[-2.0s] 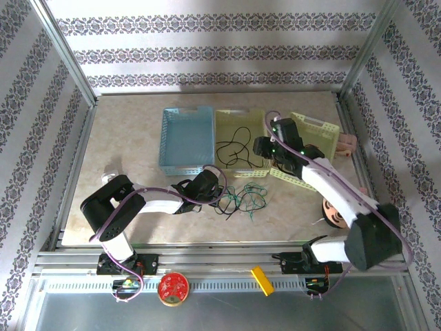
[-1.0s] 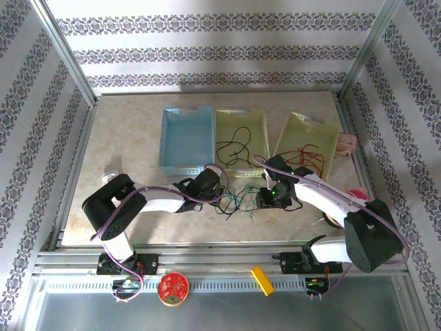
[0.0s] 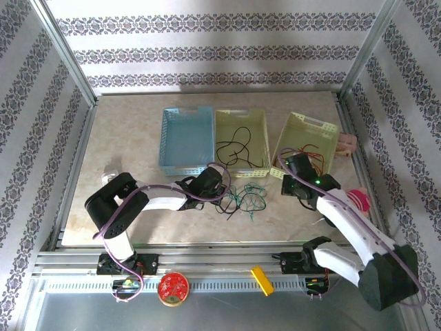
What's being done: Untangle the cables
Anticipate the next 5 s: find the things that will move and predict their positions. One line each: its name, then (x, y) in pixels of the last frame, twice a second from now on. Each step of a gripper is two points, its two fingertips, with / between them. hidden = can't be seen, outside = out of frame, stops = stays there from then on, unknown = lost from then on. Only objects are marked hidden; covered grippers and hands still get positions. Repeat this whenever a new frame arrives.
green cable: (254, 196) (253, 196) (253, 196) (250, 195) (250, 193) (255, 192) (260, 191) (262, 188) (259, 180) (258, 176) (256, 176)
robot's left gripper: (220, 192)/(220, 192) (220, 192)/(221, 192) (221, 192)/(221, 192) (221, 192)/(221, 192) (221, 192)/(221, 192) (220, 191)/(220, 191) (220, 191)/(220, 191) (217, 190)/(218, 190) (221, 177)/(231, 182) (238, 177)/(248, 184) (252, 179)/(259, 184)
robot's right gripper: (293, 184)/(293, 184) (275, 195)/(279, 195) (261, 208)/(270, 207) (258, 210)/(266, 207) (263, 208)/(263, 208) (270, 201)/(276, 200) (266, 198)/(277, 197) (273, 196)/(273, 196) (274, 186)/(274, 186) (263, 188)/(263, 188) (259, 189)/(259, 189)

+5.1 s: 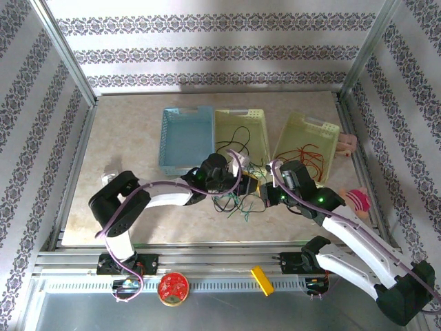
green cable: (256, 177) (252, 172) (238, 160) (245, 159) (228, 152) (211, 146) (198, 141) stops
green cable: (234, 202) (234, 202) (234, 202) (234, 202) (234, 202) (234, 202) (234, 202) (235, 200) (236, 193) (236, 188) (237, 186)
black cable: (248, 203) (248, 203) (248, 203) (248, 203) (248, 203) (248, 203) (248, 203) (247, 202) (242, 198) (239, 197) (239, 201)
robot's left gripper: (256, 179)/(260, 183) (250, 163)/(252, 164) (225, 155)/(226, 156) (194, 141)/(196, 141) (162, 156)/(169, 153) (175, 168)/(188, 167) (211, 187)/(221, 192) (207, 187)/(215, 190) (206, 183)/(216, 186) (222, 178)/(232, 184) (230, 174)/(231, 175)
robot's right gripper: (260, 189)/(260, 189) (251, 196)/(251, 196) (258, 182)/(258, 182) (264, 186)/(264, 186) (228, 161)/(228, 161) (203, 149)/(213, 147) (230, 190)/(239, 187) (226, 198)/(235, 192) (233, 190)/(233, 190) (245, 181)/(245, 181) (241, 184)/(241, 184)

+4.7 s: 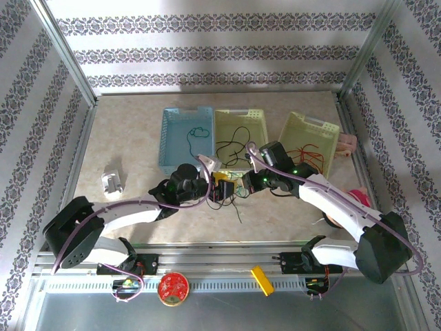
green cable: (236, 186) (238, 185) (242, 186) (244, 187) (241, 186) (238, 185) (239, 173) (245, 160) stops
black cable: (238, 197) (239, 203) stops
robot's left gripper: (228, 178)/(236, 184) (228, 169)/(228, 169) (223, 168)/(223, 168) (221, 165)/(221, 165) (216, 160)/(216, 160) (221, 163)/(221, 163) (224, 161)/(224, 161) (228, 142)/(228, 142) stops
robot's right gripper: (243, 182)/(243, 182) (242, 185)/(242, 185) (254, 179)/(256, 179) (262, 180)/(272, 182) (265, 186)/(276, 187) (250, 184)/(260, 181) (269, 171)/(280, 173) (262, 172)/(271, 175) (252, 176)/(260, 179) (251, 166)/(257, 169) (251, 167)/(256, 169)

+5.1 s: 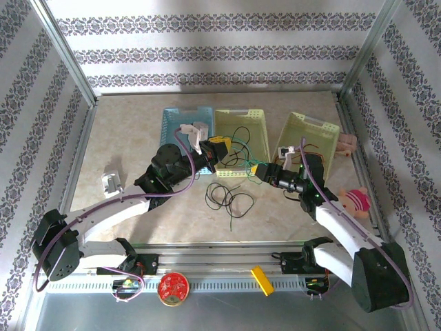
green cable: (247, 160) (244, 153) (242, 158) (243, 158) (245, 156) (244, 152) (233, 148) (220, 151) (223, 156) (225, 161) (225, 163)
robot's left gripper: (230, 140)/(230, 140) (226, 138)/(226, 138) (224, 141)/(224, 141) (227, 142)/(227, 142) (232, 137)/(232, 137) (226, 133)/(226, 133) (187, 140)/(187, 140) (171, 139)/(183, 136) (212, 138)/(222, 141) (233, 154)/(238, 159) (236, 158)/(238, 160)
robot's right gripper: (252, 168)/(256, 171) (253, 172)/(253, 172) (253, 169)/(258, 172) (252, 167)/(257, 171) (251, 165)/(256, 169) (258, 163)/(259, 163) (282, 160)/(282, 160) (266, 163)/(266, 163) (250, 169)/(250, 170) (241, 171)/(242, 171) (241, 172)/(241, 172)

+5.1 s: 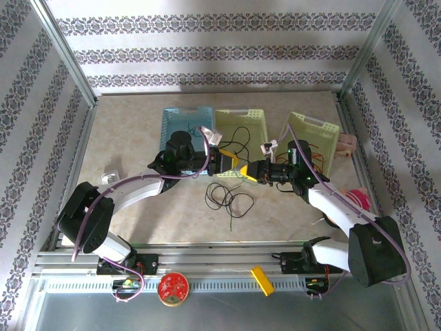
green cable: (225, 163) (225, 162) (227, 156) (232, 156) (225, 159) (224, 159) (213, 156) (200, 151) (187, 146) stops
robot's left gripper: (236, 159)/(238, 161) (234, 156)/(234, 156) (227, 142)/(227, 142) (229, 135)/(229, 135) (229, 146)/(236, 148) (238, 152)/(238, 152) (245, 155)/(245, 155) (239, 146)/(239, 146) (183, 133)/(189, 131) (203, 146)/(220, 151) (195, 194)/(209, 197)
robot's right gripper: (241, 172)/(241, 172) (241, 171)/(241, 171) (244, 163)/(245, 163) (258, 170)/(259, 171) (249, 167)/(250, 167) (247, 166)/(247, 167) (252, 162)/(252, 163) (257, 158)/(263, 167) (262, 164)/(272, 172) (245, 185)/(258, 187) (242, 194)/(255, 192)

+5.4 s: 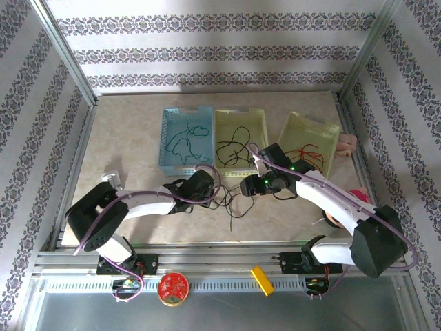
black cable: (220, 197) (224, 172) (231, 164) (233, 158) stops
black cable: (239, 205) (240, 205) (240, 205) (240, 205) (240, 205) (238, 205) (242, 171) (239, 150) (236, 142) stops
robot's left gripper: (207, 193)/(207, 193) (216, 151)/(216, 151) (229, 127)/(229, 127) (230, 142)/(247, 151) (221, 194)/(234, 205) (228, 202)/(229, 202) (237, 187)/(237, 187) (220, 124)/(239, 128) (143, 145)/(171, 141) (109, 172)/(134, 164) (121, 158)/(145, 155)
robot's right gripper: (244, 190)/(257, 188) (261, 176)/(275, 178) (262, 176)/(276, 178) (261, 179)/(275, 180) (260, 179)/(274, 181) (261, 181)/(275, 182) (271, 177)/(286, 180) (273, 179)/(288, 182) (278, 164)/(304, 165) (289, 154)/(315, 155) (287, 149)/(312, 149)

